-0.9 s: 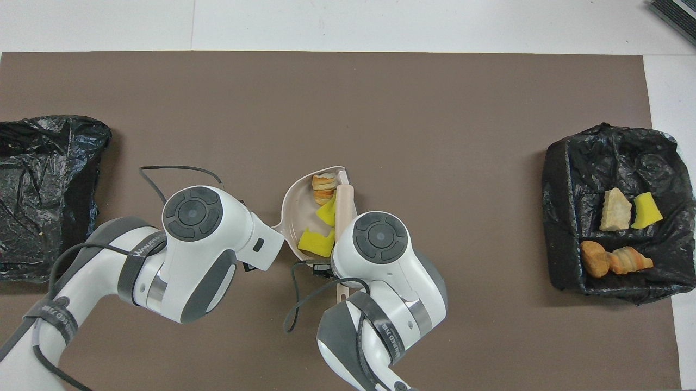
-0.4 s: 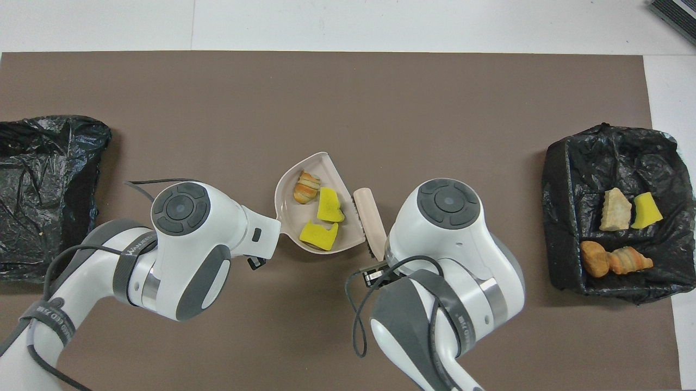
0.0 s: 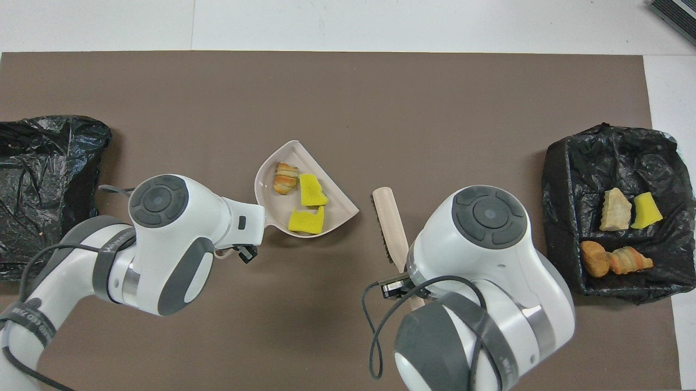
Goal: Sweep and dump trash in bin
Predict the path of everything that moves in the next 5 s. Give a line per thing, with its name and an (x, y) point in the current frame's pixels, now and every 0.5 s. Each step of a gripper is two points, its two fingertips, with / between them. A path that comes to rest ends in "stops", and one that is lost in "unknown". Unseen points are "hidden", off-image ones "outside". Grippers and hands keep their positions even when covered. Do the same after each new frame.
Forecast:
beige dustpan: (297, 195) (251, 165) (154, 146) (73, 176) (2, 207) hidden hidden hidden hidden hidden (21, 143)
beige hand brush: (400, 250) (376, 274) (338, 303) (328, 312) (319, 319) stops
croissant piece: (286, 178) (236, 151) (137, 134) hidden hidden hidden (4, 169) (7, 168) (10, 169) (9, 172) hidden
yellow sponge piece: (312, 190) (264, 159) (168, 135) hidden hidden hidden (10, 197) (15, 194) (16, 196) (24, 197) (45, 189)
yellow sponge piece: (307, 220) (264, 191) (175, 169) hidden hidden hidden hidden (3, 209) (4, 209) (6, 208) (11, 202)
robot's left gripper: (243, 238)/(234, 229) (162, 216)/(149, 208) (41, 221)/(27, 214) outside outside outside outside outside outside outside outside
robot's right gripper: (417, 291)/(404, 294) (368, 328)/(355, 330) (331, 348)/(319, 349) (329, 348)/(313, 348) (356, 327)/(311, 327) (414, 271)/(363, 279) (517, 210)/(462, 224) (633, 183)/(574, 197) (674, 185)/(610, 195) (680, 195)/(617, 201) (681, 205)/(619, 208)

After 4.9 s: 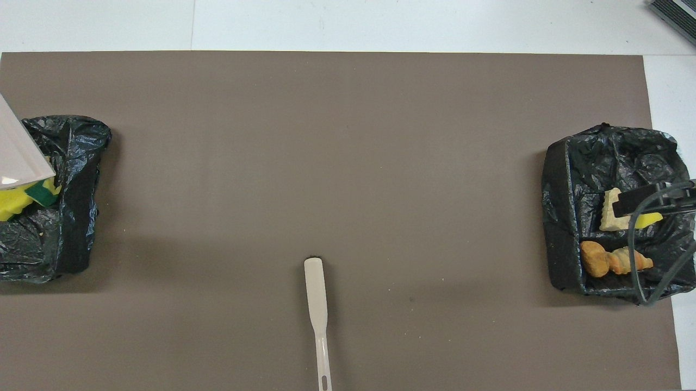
beige dustpan: (9, 150) (56, 122) (173, 132) (256, 127) (306, 136) (336, 142) stops
robot's left gripper: outside outside (147, 197)/(130, 193) (267, 189)/(251, 189) (322, 190)/(308, 191) (343, 200)/(327, 200) (316, 185)/(275, 188) (246, 176)/(201, 181) (157, 181)/(106, 181) (96, 184)/(39, 186) (35, 205)/outside

